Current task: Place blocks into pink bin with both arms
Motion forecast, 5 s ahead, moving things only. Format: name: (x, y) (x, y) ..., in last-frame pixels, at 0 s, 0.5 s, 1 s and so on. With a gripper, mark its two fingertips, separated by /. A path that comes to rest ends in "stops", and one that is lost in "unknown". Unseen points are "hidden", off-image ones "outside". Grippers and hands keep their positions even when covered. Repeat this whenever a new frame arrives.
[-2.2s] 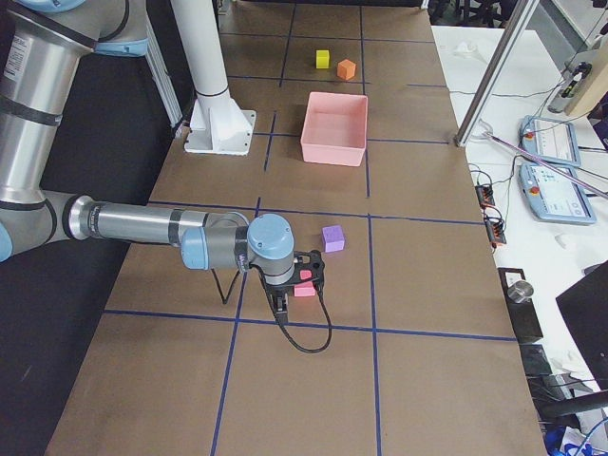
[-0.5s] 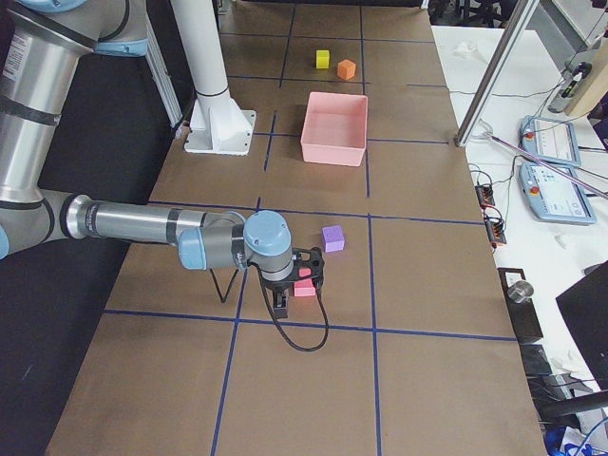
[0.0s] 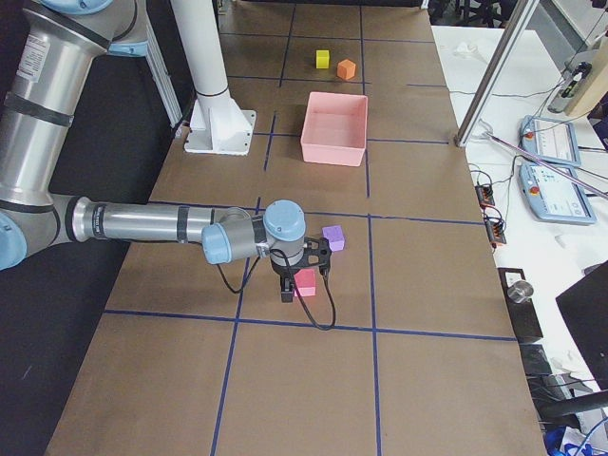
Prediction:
pinkish-red block: (304, 283) (304, 283) (304, 283) (304, 283) (305, 279) (307, 262) (313, 224) (322, 164) (328, 127) (331, 124) hidden
robot's left gripper: outside outside outside outside outside outside (329, 6)/(326, 12) (326, 31)/(327, 38) (322, 49)/(324, 58) (321, 52)/(323, 61) (322, 55)/(323, 62)
robot's right gripper: (288, 267)/(288, 298) (291, 262)/(295, 289) (296, 268)/(302, 294) (300, 266)/(305, 292) (300, 268)/(304, 294) (302, 266)/(305, 284) (311, 203)/(312, 219) (322, 139)/(320, 154) (330, 116)/(326, 129) (333, 115)/(329, 127) (328, 121)/(323, 137)

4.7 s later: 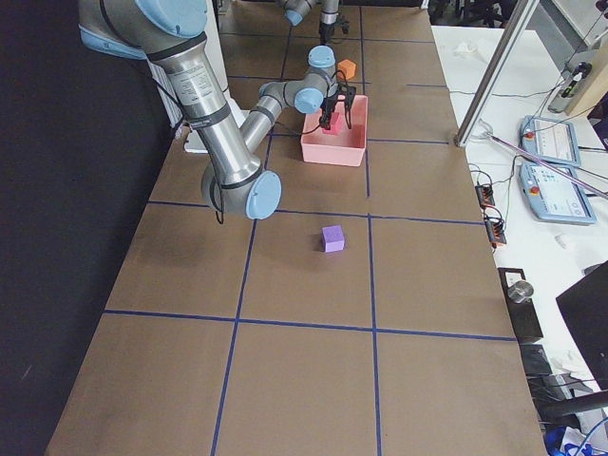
pinkish-red block: (332, 123) hidden hidden hidden hidden (332, 139) stops
purple block: (333, 238) (333, 238) (333, 238) (333, 238) (333, 238) (333, 238) (333, 238) (333, 240) (334, 220) (335, 168) (330, 147)
yellow block: hidden hidden hidden (330, 74) (328, 96) (326, 114) (326, 117) (326, 119) (326, 119) hidden hidden
robot's left gripper: (321, 52)/(323, 61) (322, 56)/(324, 62) (328, 55)/(330, 59) (326, 70)/(330, 73) (320, 99)/(324, 103) (324, 108)/(327, 113) (323, 104)/(329, 113) (324, 99)/(330, 107) (329, 84)/(335, 91) (333, 68)/(338, 73) (337, 59)/(339, 67)
robot's right gripper: (332, 118)/(328, 129) (328, 119)/(322, 137) (334, 121)/(327, 141) (339, 160)/(335, 181) (341, 194)/(341, 215) (343, 215)/(347, 237) (339, 223)/(343, 246) (332, 230)/(338, 252) (330, 228)/(334, 244) (332, 170)/(336, 184) (326, 117)/(327, 130)

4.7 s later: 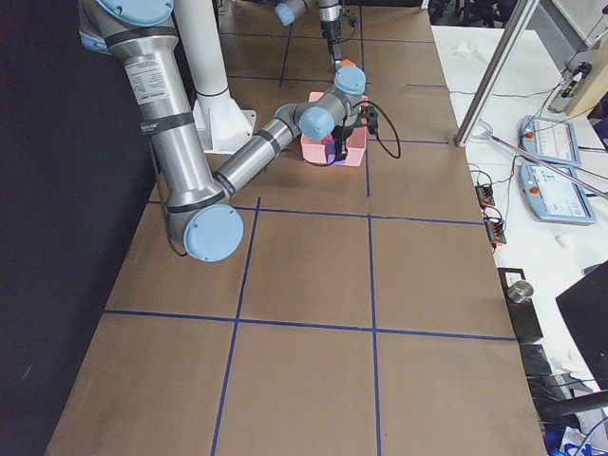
purple block: (335, 152) (328, 145) (320, 138) (315, 135) (315, 145) stops
orange block: (346, 69) (346, 69) (346, 69) (346, 69) (346, 69) (346, 69) (346, 69) (346, 70) (346, 71) (347, 74) (351, 81)
robot's left gripper: (334, 64)/(338, 70) (338, 58)/(340, 66) (346, 54)/(347, 63) (349, 54)/(349, 64) (348, 57)/(352, 68) (342, 58)/(352, 67) (341, 60)/(352, 68) (341, 62)/(351, 70) (342, 67)/(348, 72) (345, 70)/(352, 73) (349, 80)/(356, 81)
robot's right gripper: (334, 146)/(336, 160) (322, 116)/(322, 128) (314, 125)/(313, 135) (315, 127)/(315, 138) (317, 118)/(316, 135) (320, 113)/(318, 132) (320, 111)/(317, 131) (319, 109)/(317, 129) (320, 109)/(316, 130) (319, 111)/(314, 132) (317, 117)/(312, 138)

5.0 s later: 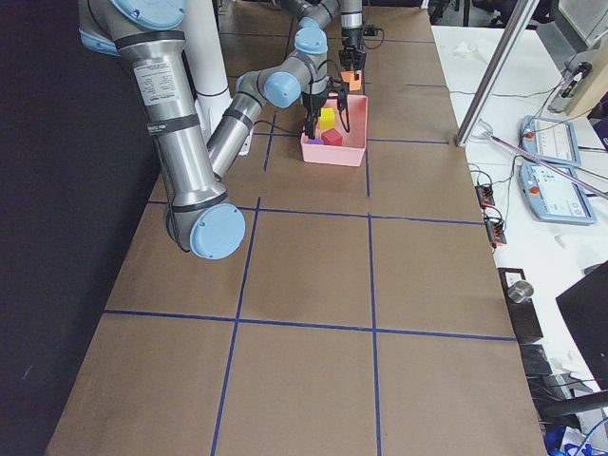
orange block: (351, 81) (351, 96) (350, 111) (349, 115) (349, 117) stops
robot's left gripper: (349, 80)/(356, 81) (348, 101)/(355, 104) (347, 109)/(353, 112) (345, 104)/(354, 110) (341, 91)/(350, 96) (336, 64)/(339, 68) (335, 31)/(334, 36) (339, 0)/(333, 6) outside/(332, 1) outside outside
robot's right gripper: (317, 117)/(312, 138) (316, 120)/(310, 141) (316, 121)/(310, 142) (316, 122)/(310, 143) (316, 129)/(310, 149) (315, 143)/(308, 163) (307, 161)/(304, 182) (296, 194)/(296, 218) (283, 241)/(287, 271) (268, 286)/(272, 319) (265, 294)/(268, 328)

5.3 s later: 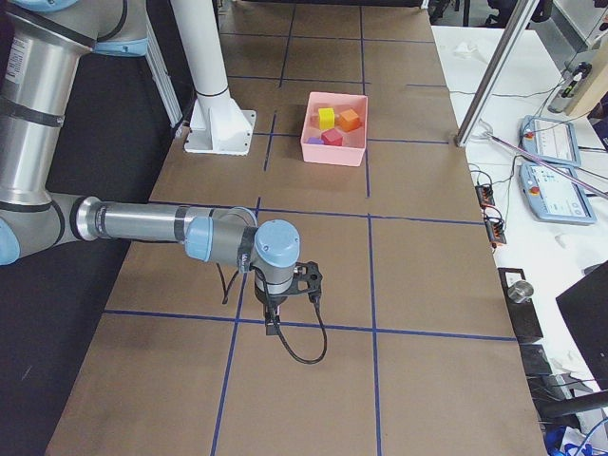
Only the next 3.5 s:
robot's right gripper: (269, 294)/(271, 328) (269, 294)/(271, 328) (273, 291)/(274, 325) (277, 290)/(276, 324) (280, 290)/(277, 324) (289, 297)/(287, 331) (292, 295)/(288, 329) (286, 289)/(281, 322)

